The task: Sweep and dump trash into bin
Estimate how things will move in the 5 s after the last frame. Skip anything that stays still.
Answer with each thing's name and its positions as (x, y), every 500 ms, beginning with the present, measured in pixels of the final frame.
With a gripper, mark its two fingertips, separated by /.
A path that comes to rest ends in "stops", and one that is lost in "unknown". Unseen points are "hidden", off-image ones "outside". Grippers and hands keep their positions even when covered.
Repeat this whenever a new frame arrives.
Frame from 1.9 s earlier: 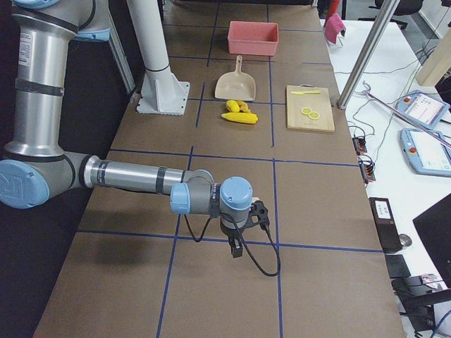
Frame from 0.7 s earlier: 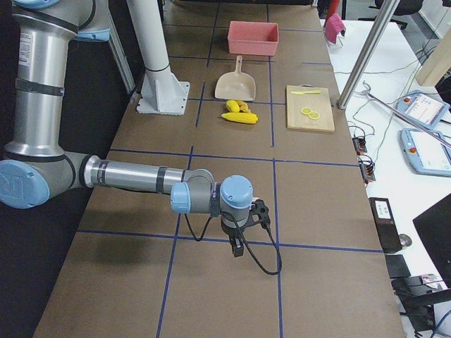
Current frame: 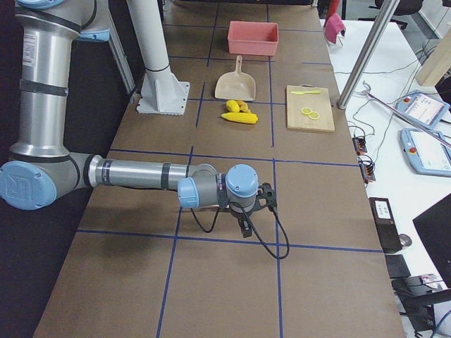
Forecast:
wooden hand brush: (230, 204) (230, 204) (230, 204) (230, 204) (232, 201) (234, 197) (236, 194) (238, 191) (241, 188) stops
robot's left gripper: outside/(257, 6) outside/(257, 6) outside/(258, 6) outside/(258, 5) outside/(259, 5) outside/(261, 5) (273, 8)/(265, 13) (277, 29)/(266, 32) (265, 47)/(251, 48) (253, 58)/(239, 57) (246, 68)/(231, 67)
robot's right gripper: (238, 208)/(244, 231) (237, 191)/(241, 213) (222, 191)/(224, 211) (215, 195)/(216, 214) (215, 203)/(216, 208) (219, 197)/(219, 202) (224, 191)/(225, 196) (227, 188)/(227, 194) stops

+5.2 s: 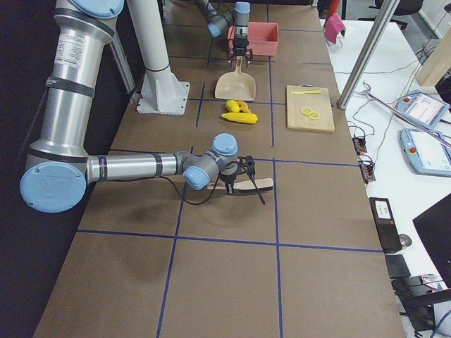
wooden hand brush: (243, 186) (243, 186) (243, 186) (243, 186) (243, 185) (243, 185) (244, 183) (241, 170) (236, 152) (231, 139) (228, 130)
beige dustpan: (236, 82) (236, 82) (236, 82) (238, 81) (242, 79) (245, 77) (246, 78) (245, 81) stops
robot's left gripper: (245, 69)/(230, 68) (240, 73)/(226, 71) (239, 73)/(225, 71) (237, 74)/(228, 73) (242, 70)/(237, 70) (247, 66)/(242, 66) (248, 67)/(243, 67) (247, 69)/(242, 69) stops
robot's right gripper: (229, 186)/(230, 191) (229, 186)/(230, 191) (229, 186)/(230, 191) (229, 186)/(230, 191) (229, 186)/(230, 191) (229, 185)/(230, 190) (230, 184)/(230, 189) (226, 170)/(227, 175) (222, 146)/(221, 151) (216, 133)/(216, 137) (216, 122)/(215, 126)

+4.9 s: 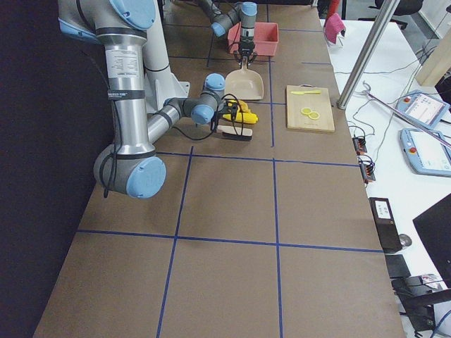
wooden hand brush: (228, 132) (229, 125) (230, 119) (231, 113) (232, 108) (233, 104) (233, 100) (233, 96) (233, 94) stops
yellow corn cob: (240, 118) (241, 115) (241, 112) (241, 108) (241, 103) (242, 98) (242, 94) (242, 91) (241, 88) stops
small yellow lemon-like piece: (233, 106) (232, 104) (231, 103) (230, 101) (230, 97) (230, 93) (230, 90) (230, 86) (230, 84) stops
orange-brown ginger piece: (243, 106) (243, 105) (244, 104) (244, 102) (244, 97) (245, 93) (245, 89) (245, 86) (244, 83) stops
robot's right gripper: (215, 125)/(215, 128) (218, 117)/(218, 121) (219, 113)/(218, 117) (220, 109)/(219, 113) (220, 107)/(220, 110) (220, 103)/(220, 106) (221, 99)/(220, 103) (221, 96)/(221, 99) (221, 93)/(221, 97) (221, 90)/(221, 94) (222, 88)/(222, 92)

